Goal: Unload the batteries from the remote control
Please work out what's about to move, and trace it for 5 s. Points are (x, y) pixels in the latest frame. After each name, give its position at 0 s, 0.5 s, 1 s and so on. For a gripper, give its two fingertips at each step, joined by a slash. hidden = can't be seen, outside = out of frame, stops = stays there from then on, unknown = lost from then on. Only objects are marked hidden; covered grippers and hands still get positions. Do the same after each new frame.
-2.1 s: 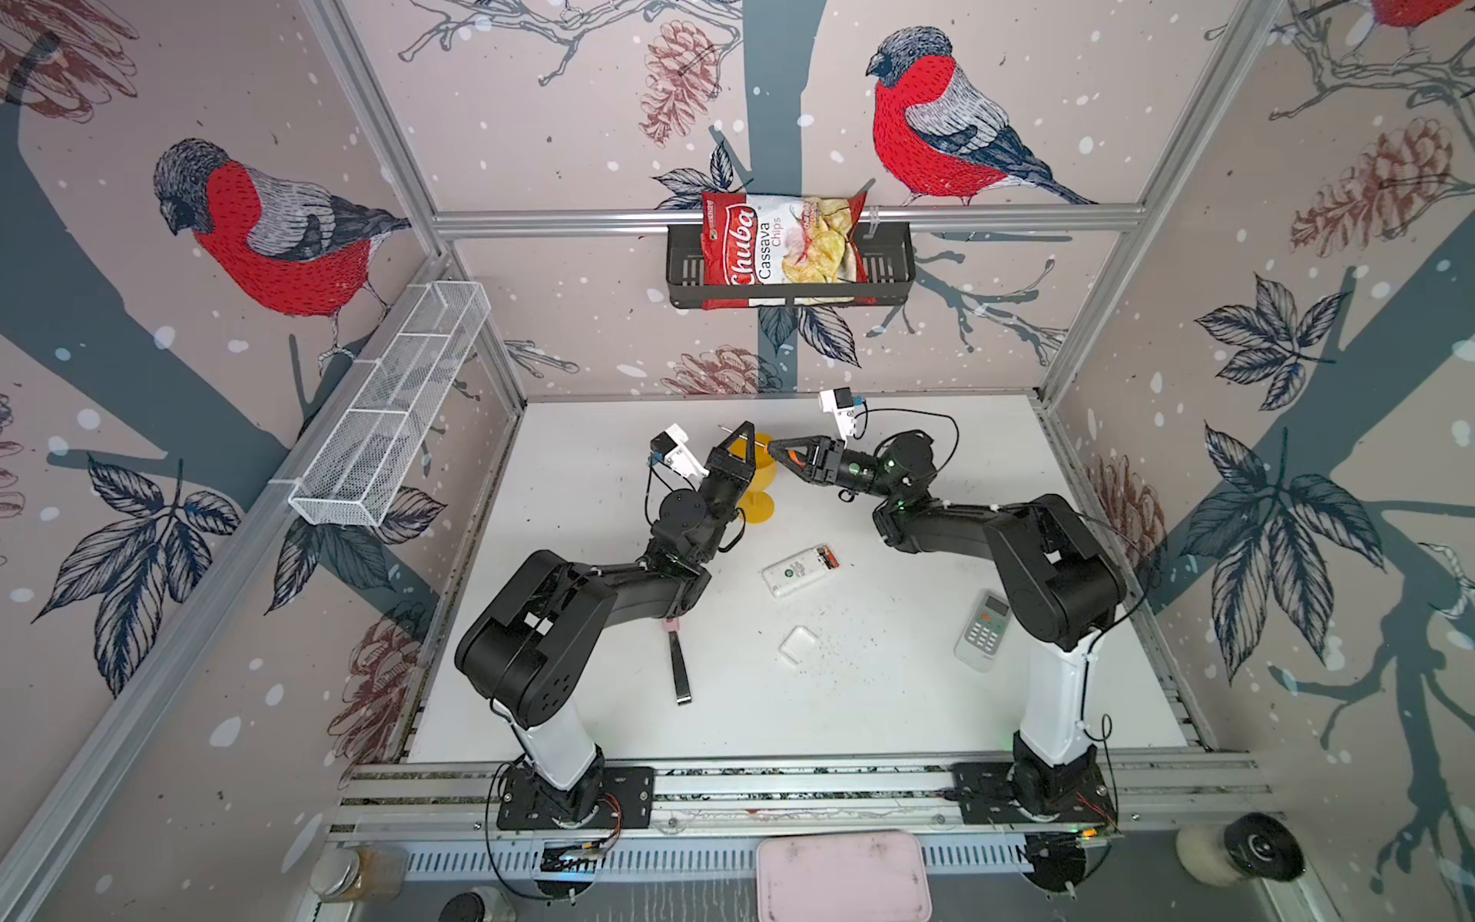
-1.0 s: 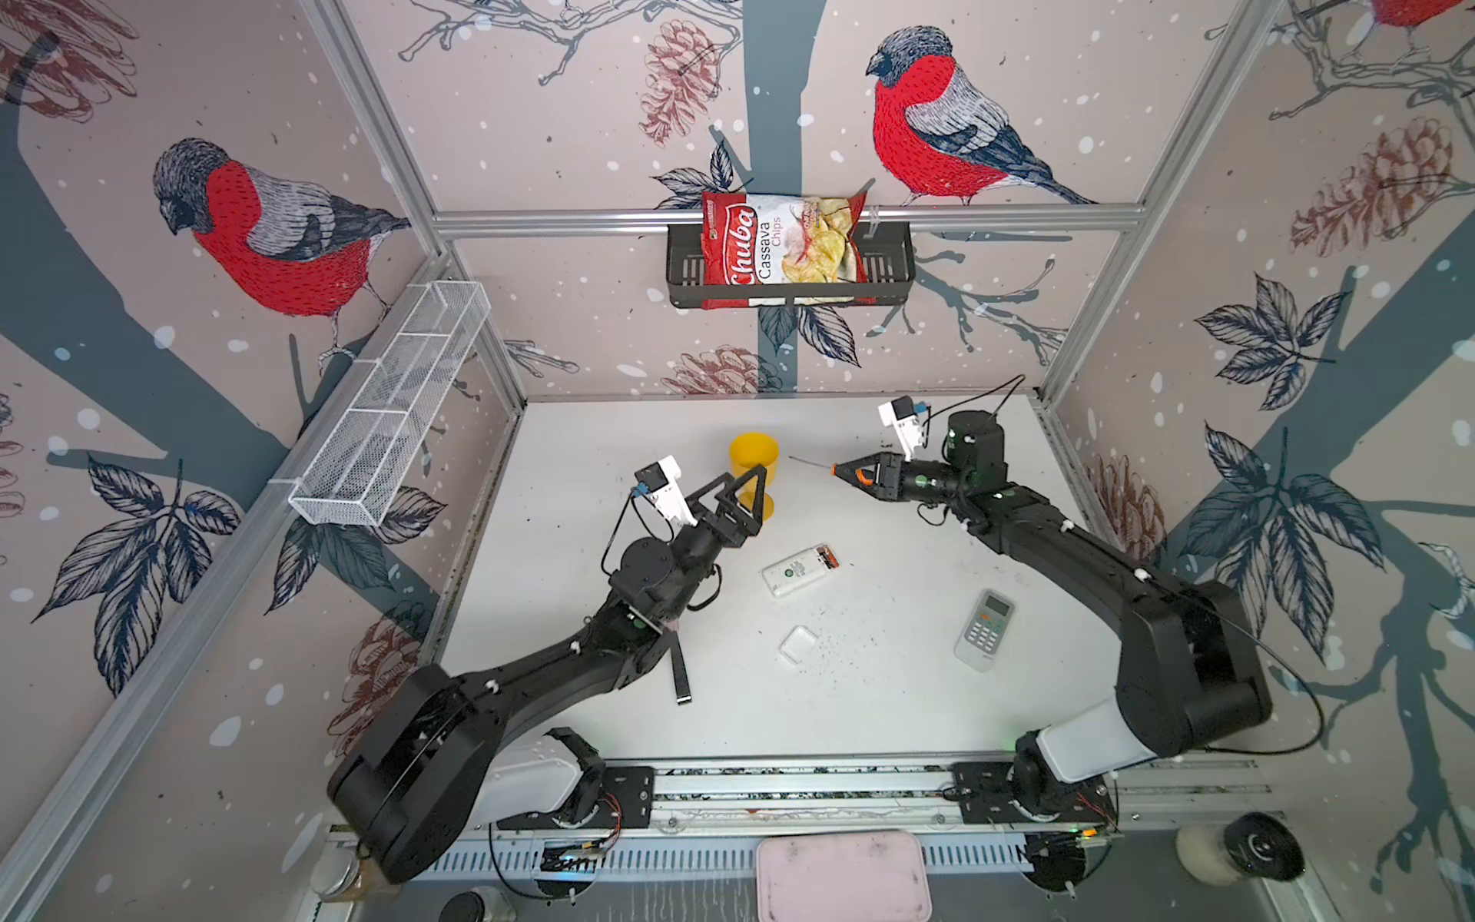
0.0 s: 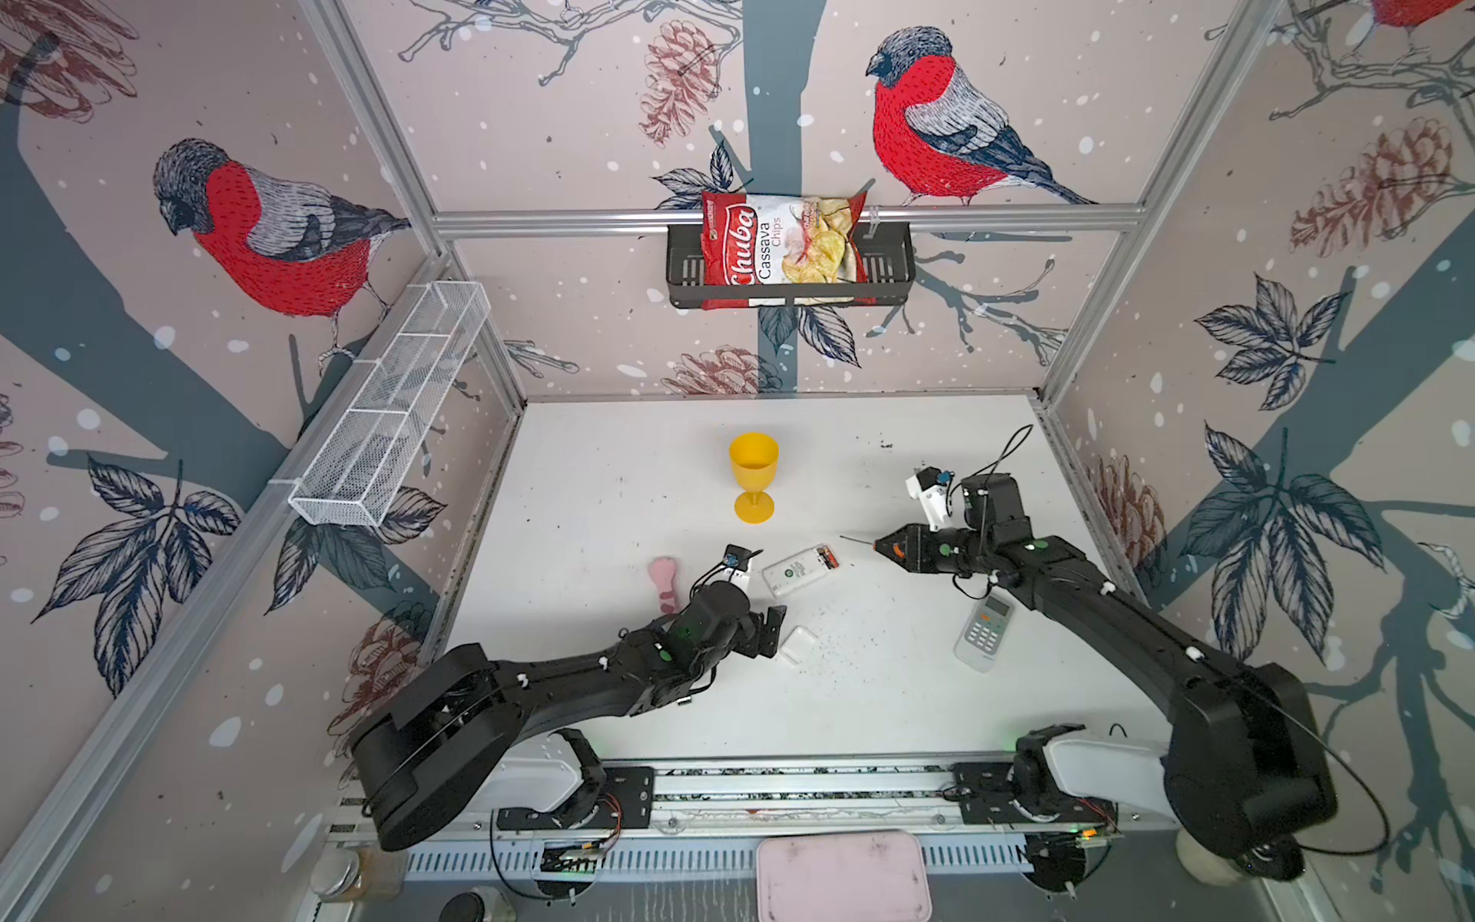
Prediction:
orange and black screwdriver: (880, 549) (883, 549) (884, 550) (877, 557) (871, 565) stops
orange battery: (832, 558) (832, 558) (832, 558) (832, 562) (832, 565) (832, 567) (832, 567) (832, 567) (831, 567) (830, 567) (852, 585)
robot's left gripper: (733, 593)/(784, 610) (741, 594)/(792, 612) (733, 581)/(785, 592) (725, 573)/(776, 581) (727, 570)/(775, 576) (741, 571)/(779, 576) (748, 567)/(784, 571) (755, 568)/(790, 572) stops
robot's right gripper: (877, 546)/(884, 547) (882, 545)/(890, 545) (877, 553)/(885, 554) (868, 563)/(877, 563) (866, 569)/(875, 568) (855, 571)/(864, 569) stops

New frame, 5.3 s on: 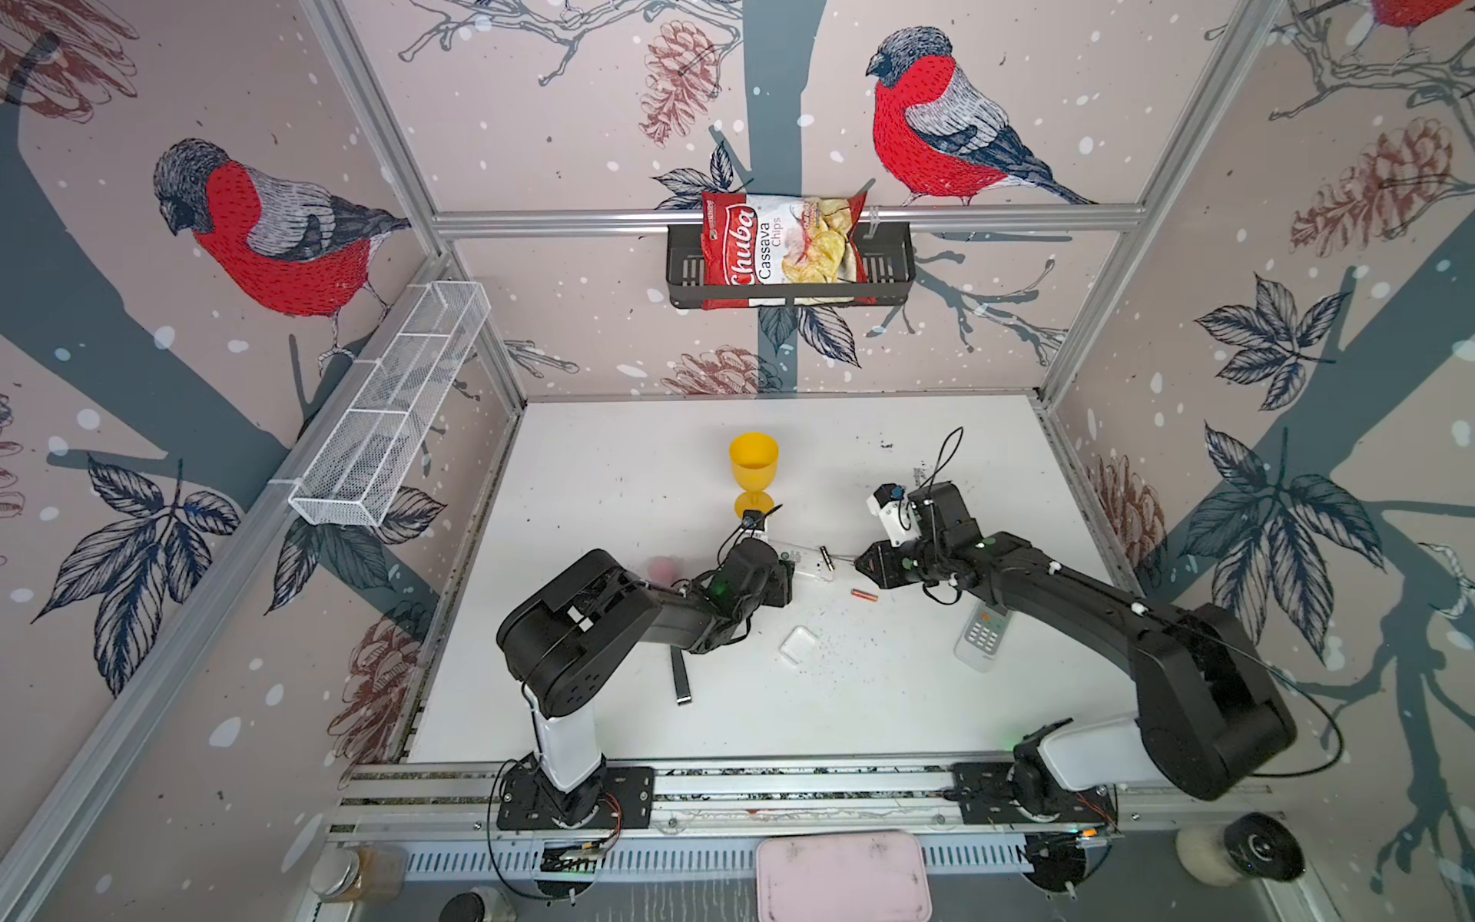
orange and black screwdriver: (867, 560) (864, 562) (860, 572) (863, 571) (870, 560) (889, 544) (907, 529) (893, 538) (864, 546) stops
robot's left gripper: (763, 564)/(794, 568) (762, 564)/(794, 567) (761, 565)/(793, 569) (763, 566)/(794, 570) (763, 566)/(794, 569) (764, 566)/(795, 570) (762, 552)/(812, 561) (733, 570)/(786, 583) (721, 579)/(773, 591) (689, 581)/(741, 583) (693, 598)/(743, 600)
robot's right gripper: (856, 566)/(865, 564) (853, 559)/(862, 557) (852, 580)/(861, 578) (855, 573)/(865, 571) (862, 565)/(872, 563) (868, 565)/(877, 563) (904, 527)/(913, 529) (888, 537)/(897, 539) (873, 532)/(890, 536) (899, 511)/(939, 524) (962, 572)/(1013, 602)

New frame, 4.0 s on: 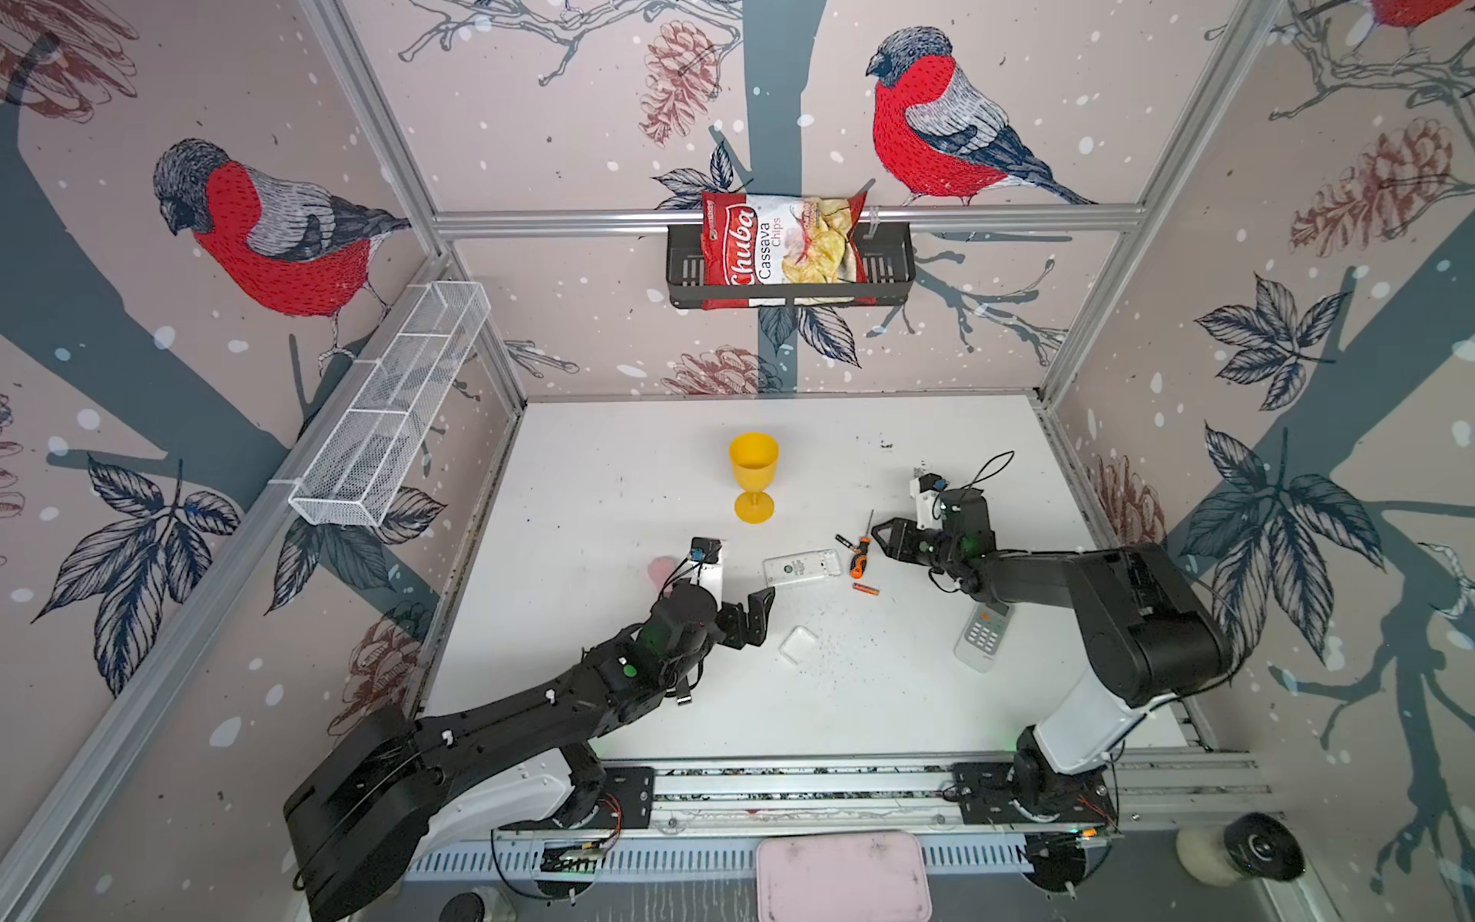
grey and white remote with display: (984, 629) (984, 629) (984, 629) (981, 629) (976, 628) (942, 568) (897, 496) (857, 460) (845, 454) stops
robot's left gripper: (720, 579)/(773, 591) (687, 583)/(738, 584) (694, 599)/(744, 601) (708, 600)/(755, 606) (708, 599)/(755, 605) (714, 585)/(760, 596) (753, 543)/(781, 554) (793, 487)/(817, 499) (823, 459)/(844, 483) (838, 439)/(851, 460) (843, 436)/(853, 455)
robot's right gripper: (872, 531)/(891, 535) (904, 514)/(945, 529) (964, 574)/(1015, 605) (970, 596)/(1016, 624) (967, 599)/(1000, 616) (944, 559)/(976, 572) (881, 470)/(905, 473) (844, 429)/(857, 422) (837, 430)/(844, 420) (832, 431)/(835, 419) (831, 435)/(831, 424)

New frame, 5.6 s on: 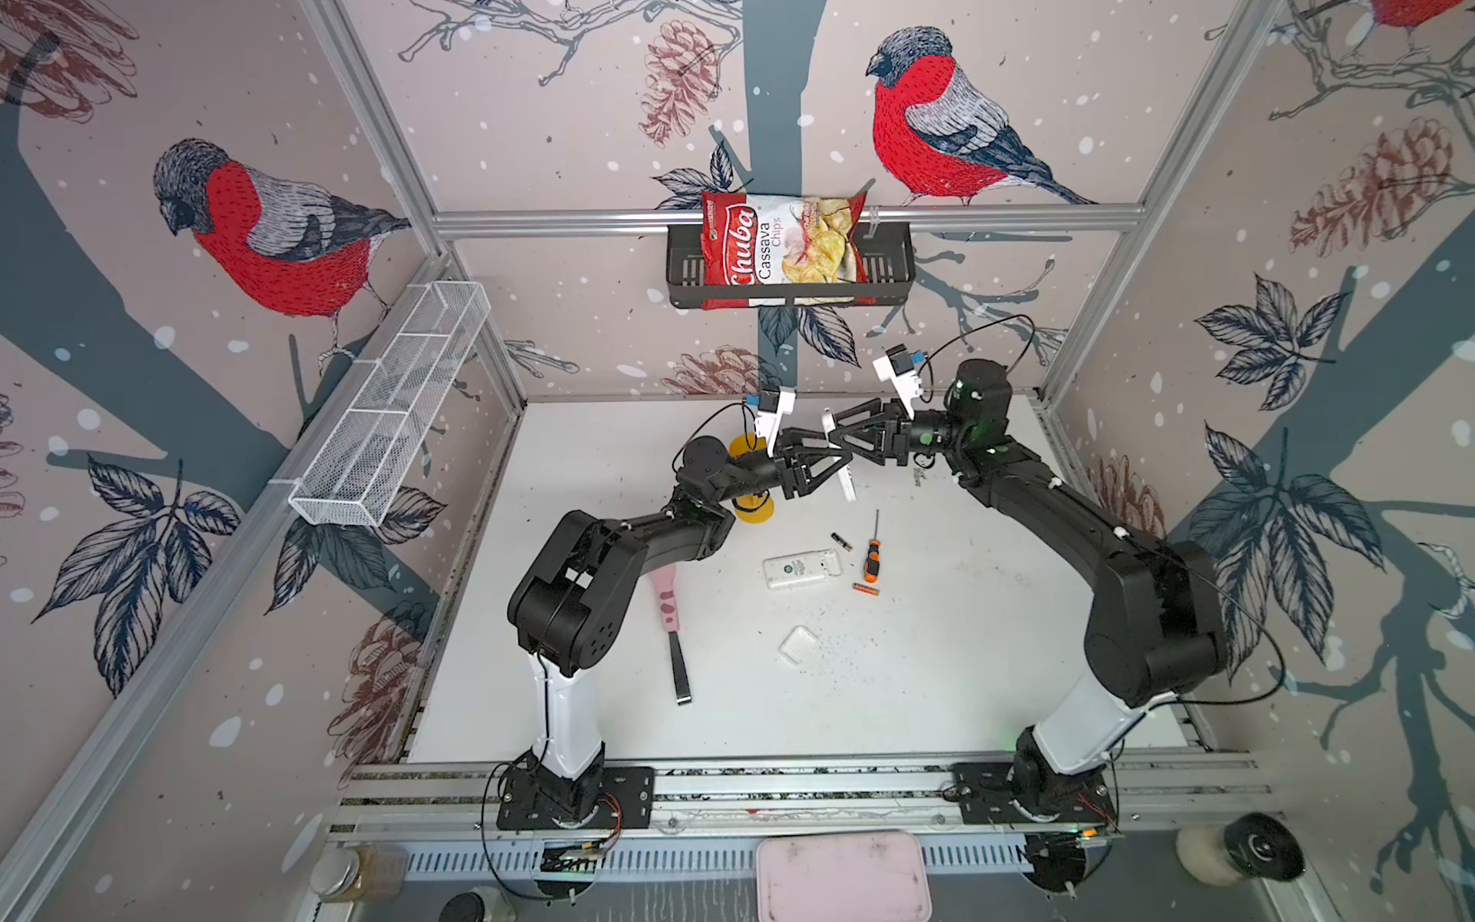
grey and white remote with display: (839, 456) (834, 456) (796, 504) (741, 565) (730, 593) (730, 604) (731, 606) hidden hidden (777, 615) (781, 609)
white battery cover: (844, 484) (841, 484) (803, 531) hidden (728, 629) (730, 631) (731, 632) hidden hidden hidden hidden
robot's left gripper: (845, 440)/(851, 454) (837, 439)/(848, 452) (790, 470)/(814, 475) (725, 564)/(755, 565) (716, 583)/(748, 585) (714, 594)/(746, 597) (707, 589)/(762, 595) (701, 608)/(755, 612) (720, 621)/(772, 625) (762, 617)/(812, 623) (773, 567)/(826, 584)
robot's right gripper: (829, 437)/(827, 423) (835, 430)/(841, 412) (866, 424)/(888, 418) (844, 478)/(873, 471) (840, 509)/(873, 501) (835, 524)/(870, 515) (839, 529)/(874, 520) (838, 531)/(874, 523) (838, 532)/(875, 523) (839, 533)/(876, 524) (849, 528)/(887, 520)

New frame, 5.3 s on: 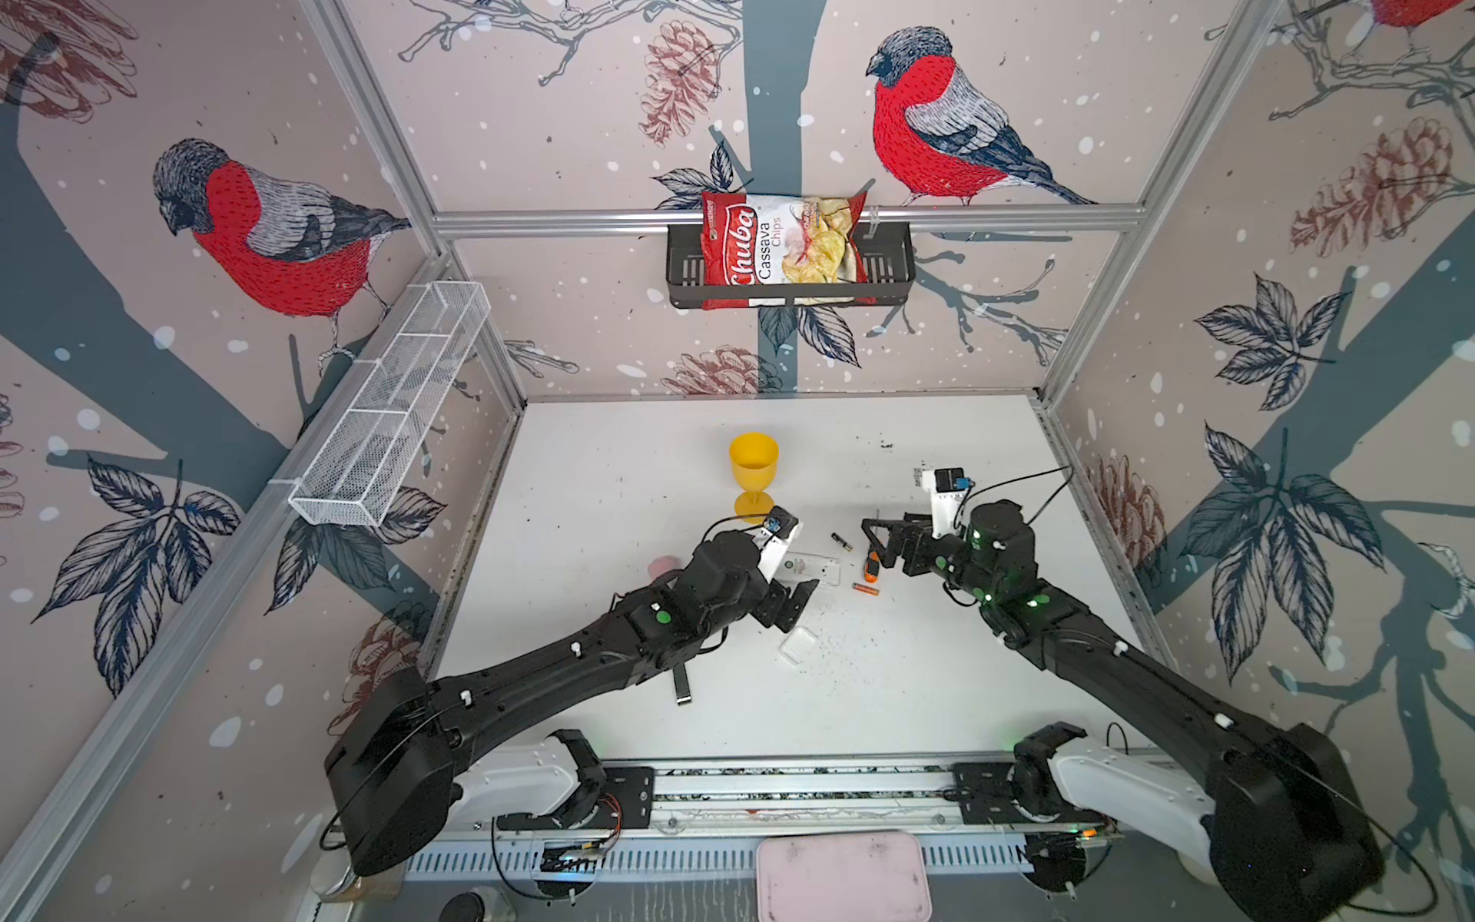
robot's left gripper: (767, 542)/(815, 581) (743, 539)/(776, 588) (738, 556)/(761, 606) (739, 562)/(757, 612) (743, 573)/(756, 613) (745, 578)/(758, 617) (743, 587)/(753, 615) (748, 579)/(756, 611) stops
robot's right gripper: (864, 523)/(903, 518) (866, 522)/(903, 517) (866, 523)/(902, 517) (865, 524)/(901, 518) (864, 525)/(900, 520) (863, 525)/(900, 521) (860, 524)/(897, 521) (825, 535)/(852, 530) (792, 575)/(813, 566) stops

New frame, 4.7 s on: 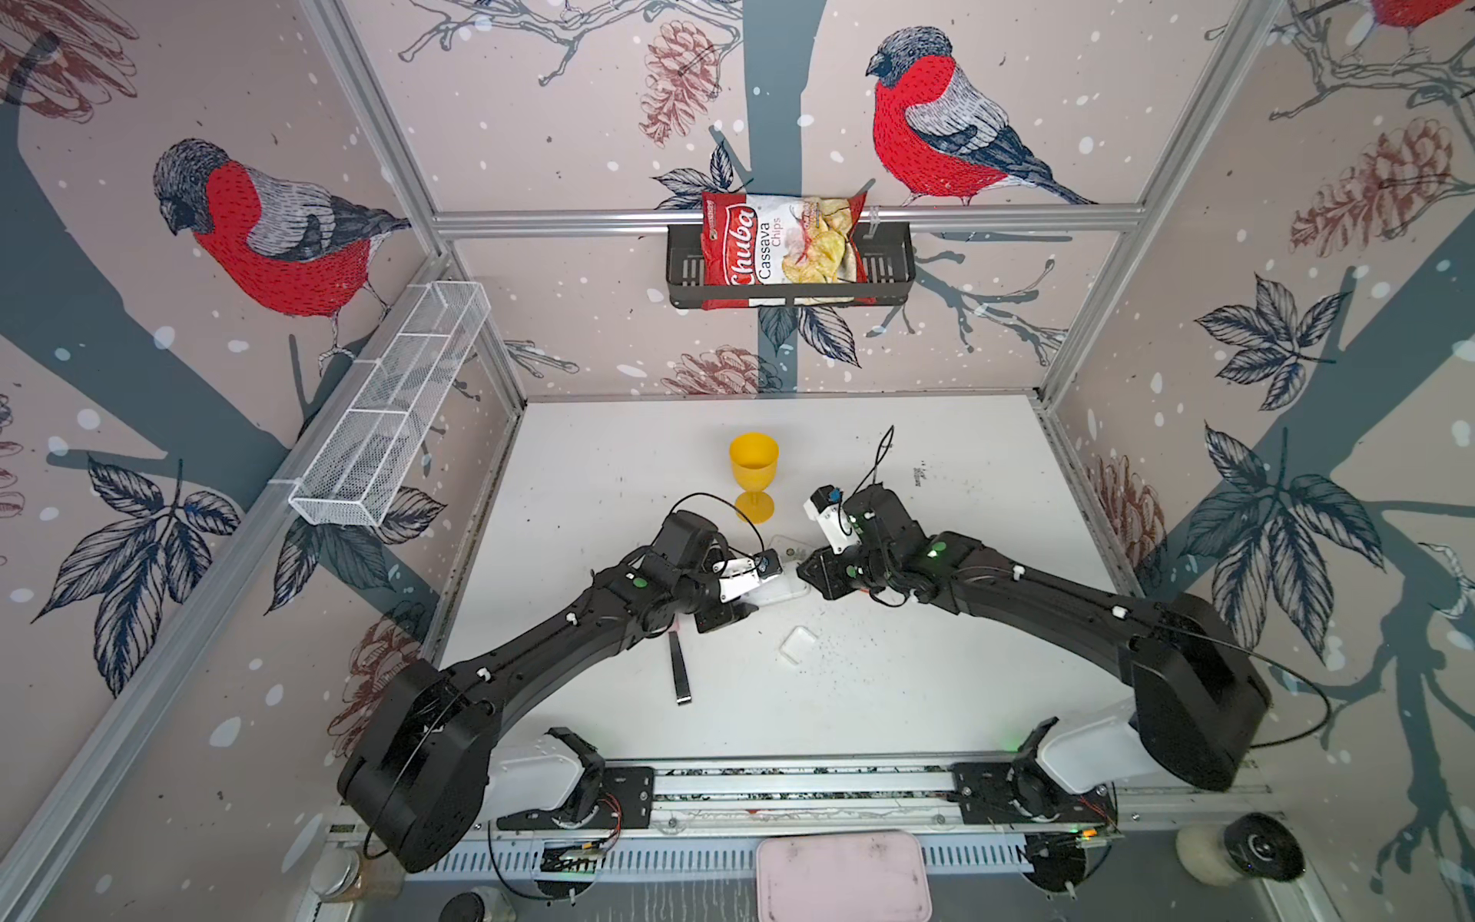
white battery cover: (793, 581) (793, 581) (790, 581) (789, 581) (789, 580) (793, 576) (811, 576) (814, 599) stops
robot's right gripper: (798, 573)/(806, 570) (787, 582)/(811, 572) (792, 579)/(803, 574) (784, 584)/(807, 575) (782, 578)/(791, 574) (788, 572)/(804, 566) (803, 558)/(811, 556) (828, 552)/(833, 551) (851, 556)/(863, 555) (860, 562)/(873, 561) (857, 563)/(883, 561)

